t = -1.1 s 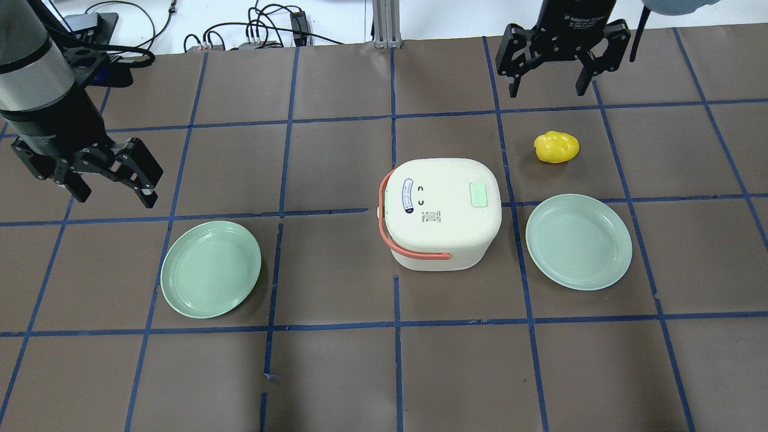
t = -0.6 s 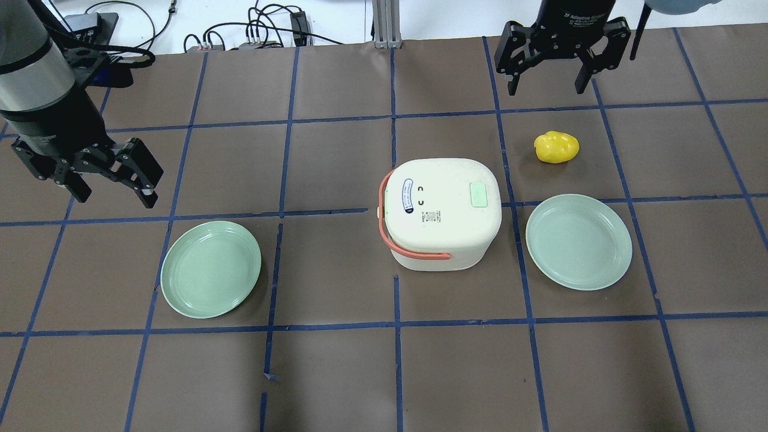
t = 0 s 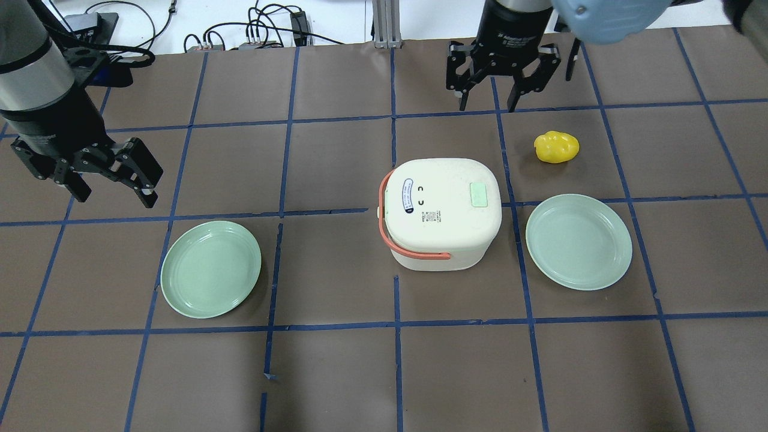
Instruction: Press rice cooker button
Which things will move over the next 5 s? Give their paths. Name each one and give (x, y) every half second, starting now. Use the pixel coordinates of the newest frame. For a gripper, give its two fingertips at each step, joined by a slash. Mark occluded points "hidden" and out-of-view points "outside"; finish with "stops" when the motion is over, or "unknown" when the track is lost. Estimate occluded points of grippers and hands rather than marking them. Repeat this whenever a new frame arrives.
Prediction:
robot's right gripper: (462, 103)/(517, 104) (466, 157)/(472, 157) (476, 174)/(476, 174) (480, 182)/(480, 182) (480, 184)/(480, 184) (478, 184)/(478, 184) (479, 185)/(479, 185) (479, 185)/(479, 185) (478, 186)/(478, 186) stops

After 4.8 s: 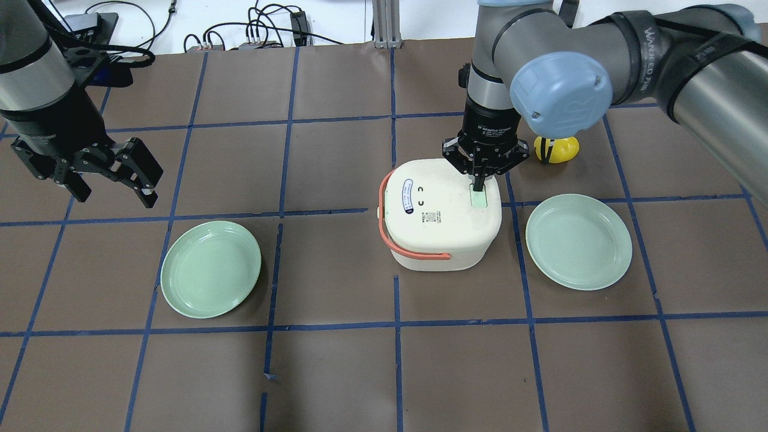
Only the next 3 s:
robot's right gripper: (478, 188)/(478, 188) (479, 192)/(479, 192) (487, 173)/(487, 173) (497, 128)/(526, 127) (503, 110)/(566, 101) stops

